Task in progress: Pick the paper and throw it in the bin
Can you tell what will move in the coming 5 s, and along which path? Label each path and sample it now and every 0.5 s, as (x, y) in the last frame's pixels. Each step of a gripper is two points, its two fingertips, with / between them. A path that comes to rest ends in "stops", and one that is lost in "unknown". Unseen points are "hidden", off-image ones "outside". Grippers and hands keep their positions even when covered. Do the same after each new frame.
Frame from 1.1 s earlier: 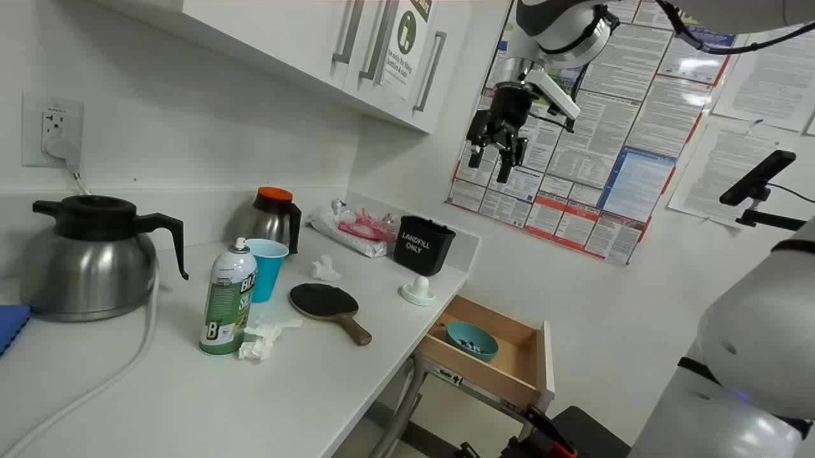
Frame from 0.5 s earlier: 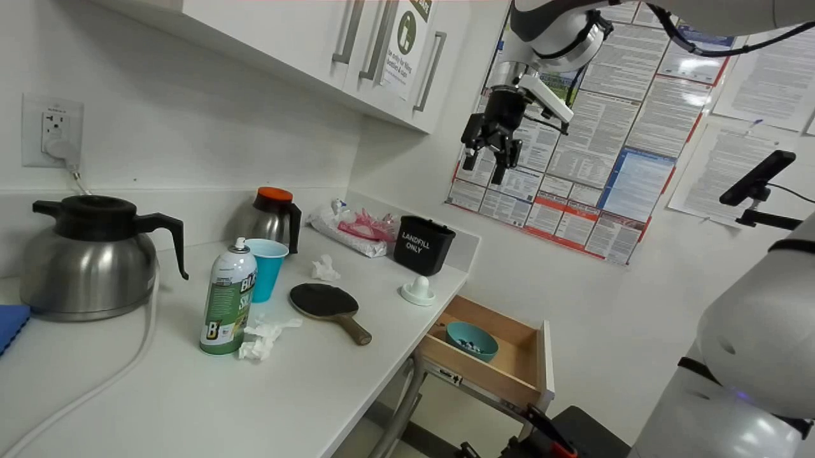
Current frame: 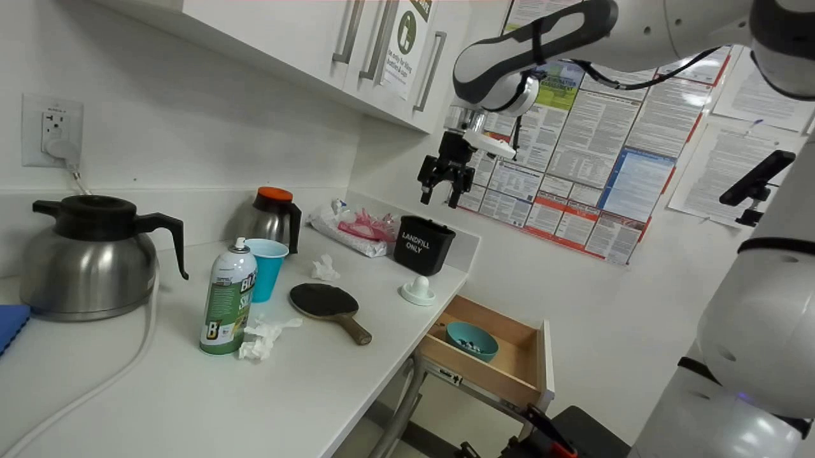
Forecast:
crumpled white paper: (325, 268) (325, 268) (325, 268) (325, 268) (325, 268) (325, 268) (323, 270) (321, 271) (326, 270) (364, 239) (424, 215)
gripper: (449, 206)/(424, 203) (435, 219)/(410, 218) (428, 220)/(403, 220) (386, 225)/(363, 227) (354, 233)/(335, 239) (338, 246)/(321, 253) (330, 261)/(318, 267) (324, 266)/(322, 267) (330, 264)/(330, 264) (367, 233)/(367, 233) (427, 209)/(427, 209)

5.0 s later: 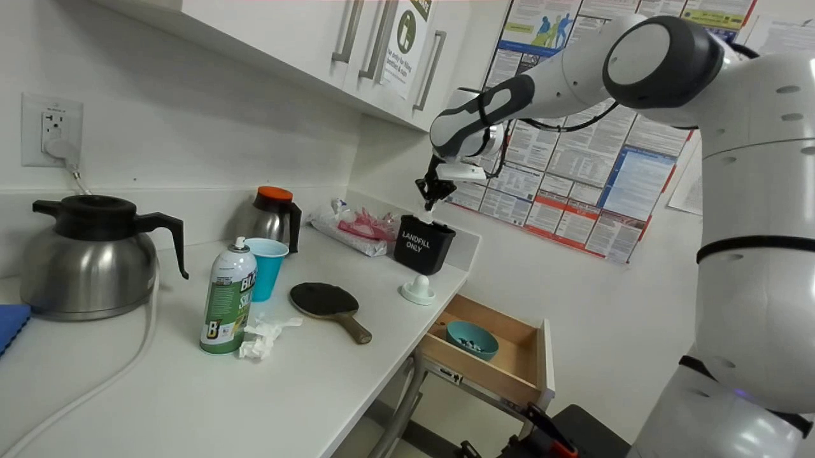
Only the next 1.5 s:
gripper: (427, 209)/(427, 209) (454, 205)/(453, 205) (448, 208)/(447, 208) (445, 204)/(438, 203)

